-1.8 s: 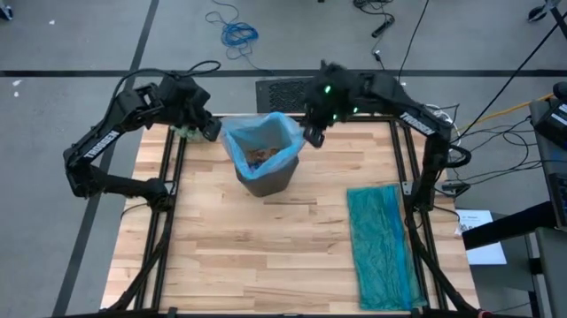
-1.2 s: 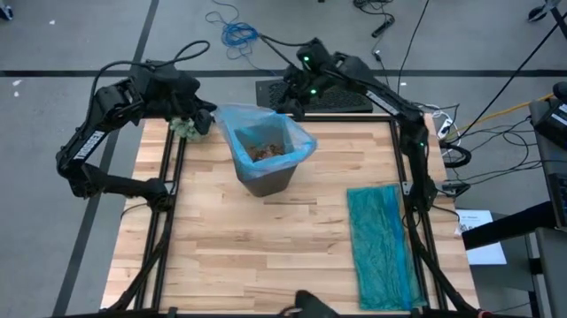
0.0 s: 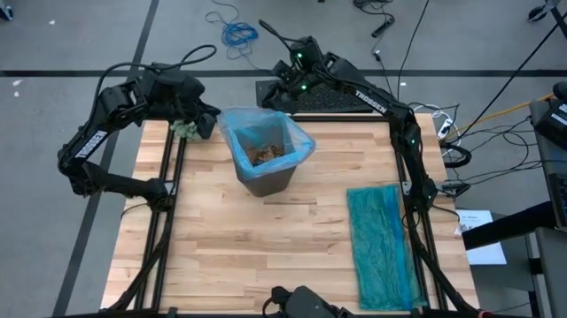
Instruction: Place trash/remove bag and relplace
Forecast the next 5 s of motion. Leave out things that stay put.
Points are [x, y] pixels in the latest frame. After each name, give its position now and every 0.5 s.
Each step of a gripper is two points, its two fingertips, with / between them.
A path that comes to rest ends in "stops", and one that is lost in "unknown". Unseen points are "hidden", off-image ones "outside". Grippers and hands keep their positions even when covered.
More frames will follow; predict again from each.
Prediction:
robot's right gripper: [262, 105]/[262, 102] [263, 109]/[263, 107] [265, 97]/[265, 97] [272, 85]/[272, 85] [271, 85]/[271, 81] [262, 94]/[263, 87] [262, 92]/[262, 91] [261, 86]/[261, 85] [260, 92]/[261, 86] [266, 94]/[266, 94] [274, 106]/[274, 106]

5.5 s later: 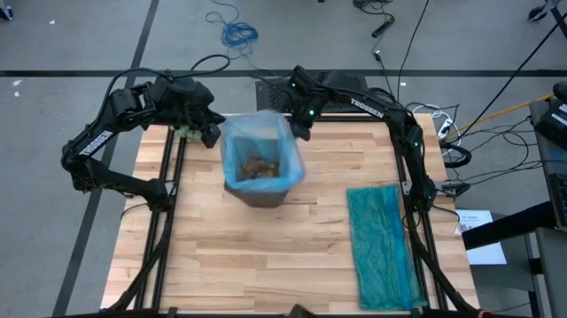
blue drawstring trash bag: [261, 154] [254, 167] [252, 172] [252, 172] [252, 172] [250, 170] [247, 168] stops
dark grey trash bin: [259, 174] [254, 184] stops
robot's left gripper: [224, 119]/[224, 119] [225, 120]/[225, 120] [229, 120]/[229, 120] [230, 122]/[230, 122] [230, 121]/[230, 121] [229, 117]/[233, 122] [235, 105]/[242, 116] [258, 114]/[263, 125] [268, 118]/[273, 128] [271, 123]/[275, 131] [272, 123]/[275, 128]
robot's right gripper: [286, 141]/[286, 141] [291, 130]/[291, 129] [281, 139]/[282, 134] [278, 142]/[278, 140] [277, 137]/[277, 137] [277, 122]/[277, 122] [272, 110]/[272, 110] [267, 103]/[267, 103] [263, 94]/[263, 94] [265, 84]/[265, 84] [274, 72]/[274, 72]

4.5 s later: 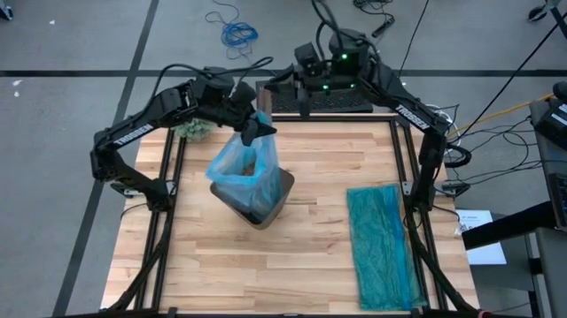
blue drawstring trash bag: [247, 168] [248, 165] [248, 165] [248, 166] [248, 167] [251, 177] [252, 181] [252, 181] [250, 181] [249, 181] [250, 173]
robot's left gripper: [271, 123]/[275, 131] [272, 123]/[275, 128] [271, 123]/[273, 126] [265, 130]/[265, 130] [269, 126]/[270, 129] [266, 121]/[269, 128] [230, 101]/[231, 111] [200, 89]/[200, 100] [197, 90]/[196, 101] [193, 90]/[192, 100] [193, 100]/[194, 108]
robot's right gripper: [265, 84]/[265, 84] [274, 72]/[274, 72] [274, 72]/[274, 72] [282, 60]/[282, 60] [284, 71]/[283, 64] [284, 72]/[284, 60] [301, 116]/[298, 106] [289, 141]/[285, 132] [262, 159]/[258, 151] [252, 132]/[252, 131] [264, 93]/[264, 93]

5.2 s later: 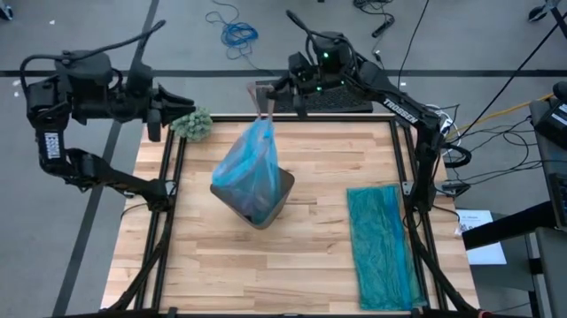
blue drawstring trash bag: [250, 170] [251, 179] [250, 182] [250, 181] [251, 181] [254, 178] stops
robot's left gripper: [195, 104]/[197, 109] [199, 117]/[199, 117] [205, 94]/[205, 94] [199, 99]/[199, 100] [200, 100]/[200, 100] [194, 109]/[194, 109] [188, 133]/[188, 133] [217, 161]/[217, 162] [221, 146]/[224, 153] [227, 145]/[230, 153] [229, 152]/[229, 153]
robot's right gripper: [266, 95]/[266, 94] [276, 126]/[272, 112] [255, 178]/[252, 166] [253, 192]/[250, 180] [243, 182]/[243, 181] [238, 158]/[238, 158] [245, 140]/[245, 140] stops

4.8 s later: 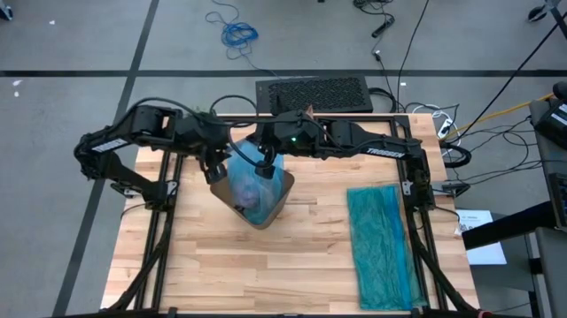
robot's left gripper: [228, 149]/[231, 156] [226, 151]/[226, 151] [219, 138]/[219, 138] [222, 138]/[222, 138] [230, 128]/[230, 128] [232, 123]/[232, 123] [228, 119]/[228, 119] [213, 107]/[213, 107] [210, 110]/[210, 110] [211, 113]/[211, 113] [210, 108]/[210, 108]
robot's right gripper: [248, 137]/[248, 137] [247, 138]/[247, 138] [247, 139]/[248, 137] [241, 147]/[246, 132] [237, 143]/[249, 126] [229, 135]/[241, 124] [235, 137]/[235, 137] [234, 150]/[234, 150] [237, 143]/[245, 132] [228, 142]/[241, 123] [221, 140]/[221, 139]

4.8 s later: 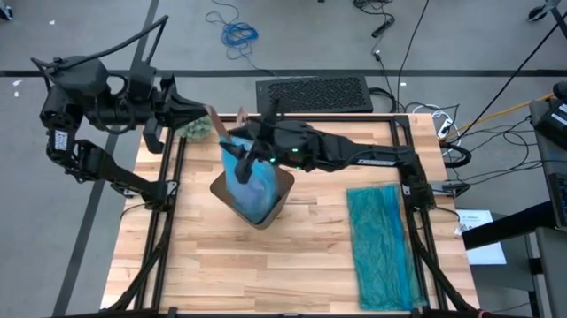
blue drawstring trash bag: [250, 174] [250, 174] [249, 174] [248, 175] [246, 174] [245, 173] [243, 172] [242, 171] [240, 170] [238, 173] [238, 177]
robot's left gripper: [210, 110]/[210, 110] [210, 108]/[210, 108] [206, 110]/[206, 110] [205, 111]/[205, 111] [200, 110]/[200, 110] [198, 106]/[198, 106] [186, 100]/[186, 100] [181, 101]/[181, 101] [182, 104]/[182, 104] [185, 109]/[185, 109] [185, 109]/[185, 109]
robot's right gripper: [221, 141]/[227, 131] [224, 150]/[224, 150] [229, 151]/[232, 145] [242, 153]/[248, 137] [233, 161]/[247, 146] [240, 158]/[240, 158] [240, 164]/[240, 164] [231, 166]/[239, 155] [232, 176]/[244, 153] [244, 188]/[253, 161] [259, 168]/[273, 147]

